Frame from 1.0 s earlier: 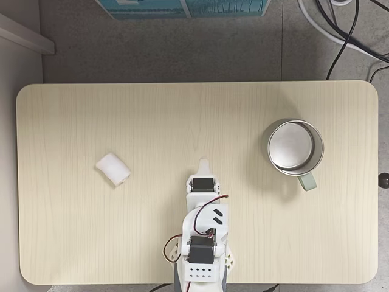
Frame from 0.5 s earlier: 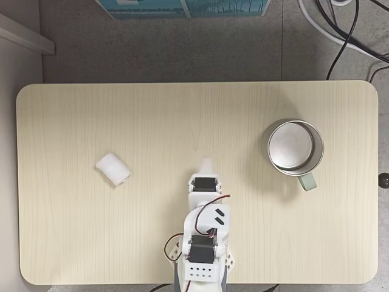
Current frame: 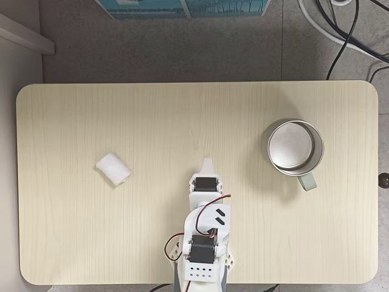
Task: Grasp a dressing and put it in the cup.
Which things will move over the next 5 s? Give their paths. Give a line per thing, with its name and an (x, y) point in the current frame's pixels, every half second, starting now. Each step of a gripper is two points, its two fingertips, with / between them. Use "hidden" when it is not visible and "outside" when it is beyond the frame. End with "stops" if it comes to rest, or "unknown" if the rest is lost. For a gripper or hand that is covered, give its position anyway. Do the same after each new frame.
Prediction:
white gauze dressing roll: (113, 170) (113, 170) (113, 170) (113, 170) hidden hidden hidden hidden hidden hidden (289, 156)
white robot gripper: (208, 158)/(207, 161) (210, 160)/(211, 164) (183, 162)/(198, 170) (133, 178)/(165, 176) (100, 176)/(131, 166) (104, 177)/(128, 166) (109, 177)/(125, 167) (104, 174)/(119, 164) (155, 165)/(166, 161) (222, 155)/(227, 158) (288, 145)/(288, 155)

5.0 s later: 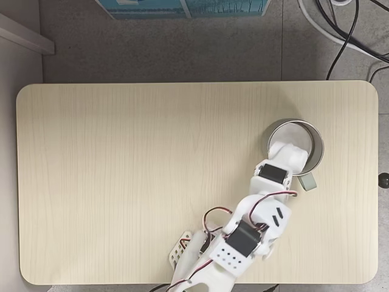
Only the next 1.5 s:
white gauze dressing roll: (289, 156) (287, 153) (285, 150) (284, 148)
white robot gripper: (288, 145)/(288, 155) (294, 142)/(292, 153) (300, 139)/(296, 150) (303, 137)/(298, 149)

